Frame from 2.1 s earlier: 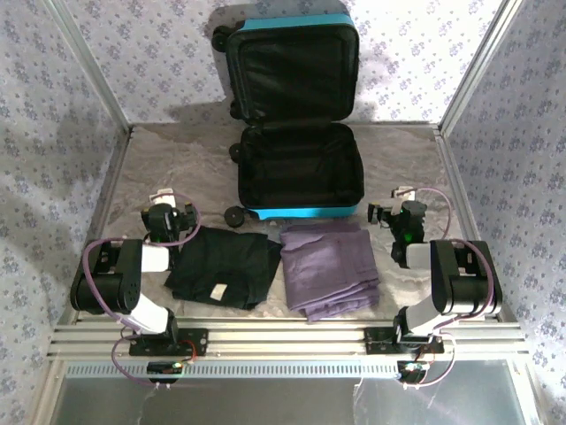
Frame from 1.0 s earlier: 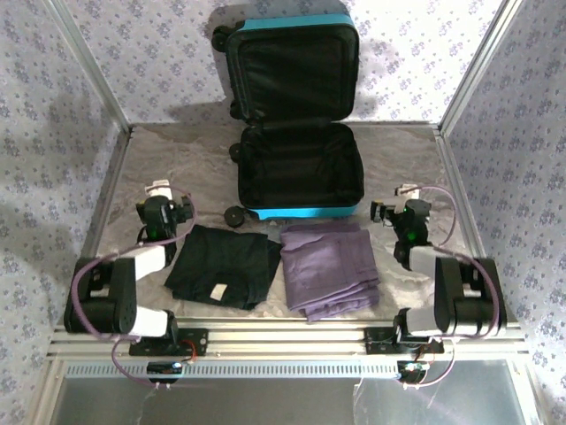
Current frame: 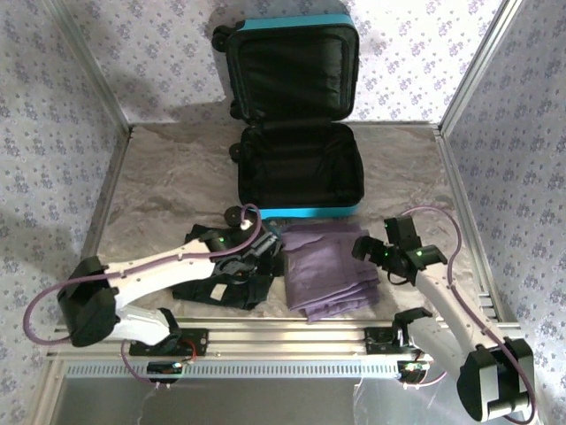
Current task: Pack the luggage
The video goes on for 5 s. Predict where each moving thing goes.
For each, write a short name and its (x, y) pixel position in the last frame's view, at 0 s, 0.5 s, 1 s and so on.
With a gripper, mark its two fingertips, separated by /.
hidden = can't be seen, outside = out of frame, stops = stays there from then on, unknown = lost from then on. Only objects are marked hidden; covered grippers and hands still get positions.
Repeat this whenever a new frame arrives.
folded purple garment: (330, 270) (330, 270) (330, 270) (330, 270) (328, 262) (321, 244) (307, 197) (301, 173) stops
left gripper: (283, 265)/(271, 269) (308, 271)/(288, 277) (318, 271)/(298, 278) (314, 270)/(302, 275) (306, 258)/(303, 260) (298, 236)/(296, 239) (287, 187)/(287, 190) (282, 160)/(280, 165) (279, 152)/(274, 161) (275, 154)/(270, 164) (259, 186)/(250, 197)
right gripper: (355, 248)/(367, 255) (348, 257)/(363, 266) (347, 258)/(360, 267) (348, 261)/(356, 266) (346, 254)/(349, 257) (339, 235)/(341, 239) (325, 190)/(327, 193) (318, 163)/(321, 169) (316, 156)/(322, 165) (313, 150)/(321, 161) (312, 151)/(320, 162)

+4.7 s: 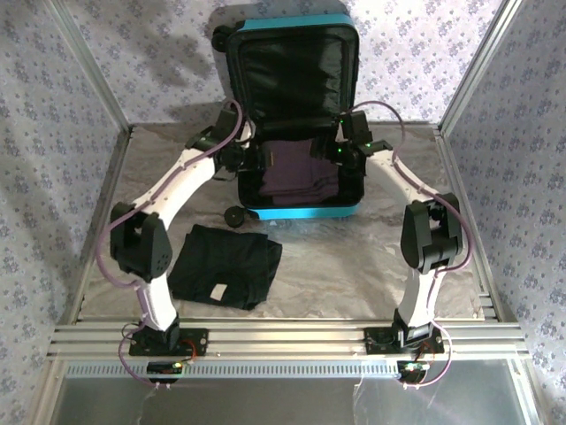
folded black garment with label: (225, 267) (225, 267) (225, 267) (246, 265) (274, 260) (280, 259) (280, 259) (280, 259) (280, 259) (282, 260) (286, 235)
left gripper: (272, 158)/(268, 167) (250, 204)/(238, 216) (237, 248)/(218, 261) (275, 260)/(251, 271) (304, 253)/(279, 262) (278, 251)/(258, 263) (249, 252)/(233, 266) (257, 254)/(242, 268) (258, 255)/(245, 268) (260, 257)/(255, 262) (265, 231)/(263, 234)
right gripper: (311, 148)/(319, 160) (312, 154)/(320, 164) (314, 155)/(321, 165) (321, 181)/(329, 191) (326, 224)/(334, 231) (317, 240)/(326, 245) (306, 246)/(317, 252) (303, 246)/(314, 252) (295, 247)/(305, 253) (296, 250)/(300, 253) (302, 226)/(304, 229)

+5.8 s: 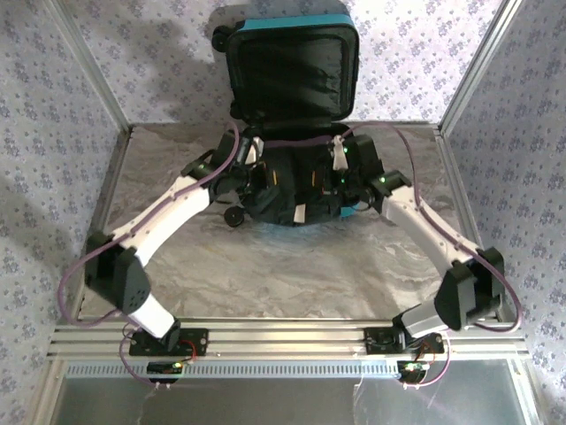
turquoise wheeled suitcase: (295, 119) (295, 119) (295, 119) (295, 119) (295, 119) (295, 119) (295, 119) (295, 119) (295, 119) (295, 118) (296, 131)
folded black garment with label: (294, 185) (296, 165) (297, 165) (297, 165) (297, 165) (297, 165) (297, 165) (297, 165) (297, 165) (298, 164) (300, 168)
left gripper: (275, 177)/(273, 181) (277, 158)/(275, 161) (275, 151)/(272, 159) (281, 138)/(275, 155) (271, 146)/(262, 160) (261, 153)/(248, 165) (251, 161)/(235, 170) (250, 183)/(232, 188) (252, 191)/(235, 195) (254, 194)/(239, 197) (255, 194)/(240, 197)
right gripper: (313, 178)/(315, 182) (321, 156)/(322, 159) (319, 153)/(324, 161) (320, 140)/(327, 155) (321, 141)/(328, 155) (321, 142)/(329, 155) (322, 143)/(330, 155) (341, 114)/(345, 128) (349, 76)/(351, 91) (348, 73)/(350, 83) (348, 100)/(356, 97)

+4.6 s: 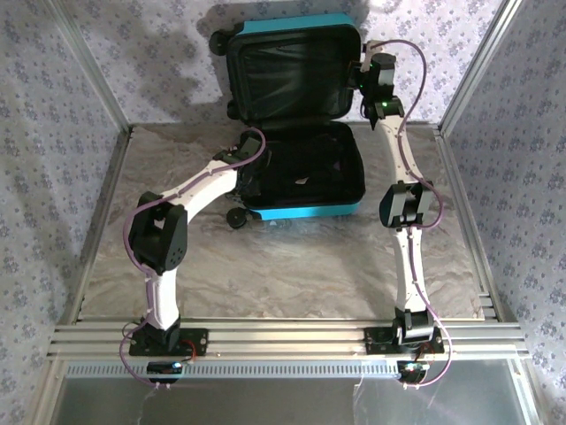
turquoise wheeled suitcase: (295, 118) (296, 135) (298, 162) (298, 167) (298, 167) (301, 167) (310, 180) (313, 179) (313, 179) (304, 177) (295, 176)
left gripper: (255, 194)/(240, 197) (255, 194)/(240, 197) (244, 186)/(229, 195) (233, 167)/(225, 180) (231, 136)/(225, 152) (237, 145)/(234, 157) (260, 198)/(247, 204) (291, 214)/(272, 219) (264, 179)/(252, 189) (268, 187)/(255, 197) (273, 195)/(259, 204)
right gripper: (348, 74)/(349, 82) (348, 106)/(358, 101) (377, 153)/(392, 172) (366, 174)/(374, 187) (352, 143)/(361, 156) (340, 135)/(350, 149) (320, 131)/(331, 140) (280, 149)/(295, 155) (355, 143)/(364, 157) (334, 144)/(345, 156) (314, 145)/(326, 155)

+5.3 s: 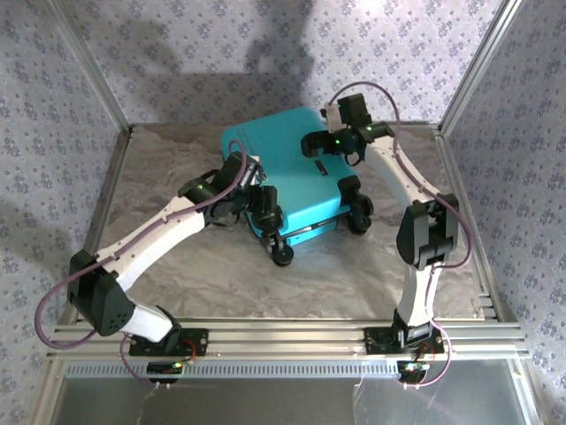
turquoise wheeled suitcase: (290, 175) (291, 179) (290, 180) (286, 180) (282, 180) (270, 184) (265, 184) (256, 186) stops
left gripper: (276, 199)/(261, 208) (296, 203)/(277, 210) (298, 198)/(278, 206) (275, 183)/(258, 193) (251, 167)/(238, 180) (233, 174)/(224, 186) (237, 171)/(228, 183) (264, 165)/(252, 178) (237, 180)/(226, 193) (233, 211)/(223, 220) (233, 209)/(223, 218)
right gripper: (302, 145)/(314, 155) (307, 146)/(319, 157) (311, 149)/(324, 160) (315, 156)/(326, 166) (318, 162)/(329, 172) (305, 164)/(318, 173) (297, 160)/(310, 170) (272, 157)/(287, 165) (304, 209)/(320, 198) (287, 252)/(294, 244) (284, 247)/(292, 237)

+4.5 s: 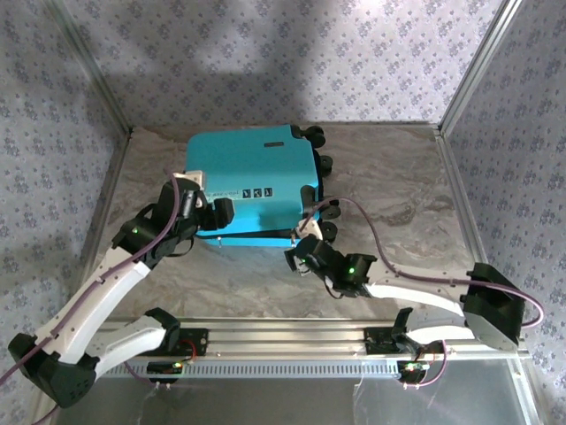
turquoise wheeled suitcase: (256, 186) (256, 186) (254, 184) (255, 183) (262, 180) (264, 180) (265, 180) (267, 182) (269, 184) stops
left gripper: (233, 211)/(223, 220) (233, 209)/(223, 218) (233, 209)/(223, 218) (231, 210)/(221, 219) (229, 197)/(221, 207) (241, 194)/(230, 206) (293, 207)/(275, 215) (338, 212)/(319, 220) (351, 214)/(331, 221) (353, 218)/(333, 221) (355, 222)/(336, 222)
right gripper: (287, 252)/(294, 244) (284, 247)/(292, 237) (286, 242)/(290, 238) (295, 242)/(299, 238) (316, 234)/(318, 231) (322, 233)/(324, 230) (326, 233)/(328, 230) (332, 232)/(333, 229) (335, 231)/(337, 229) (338, 232)/(340, 229) (340, 233)/(342, 229)

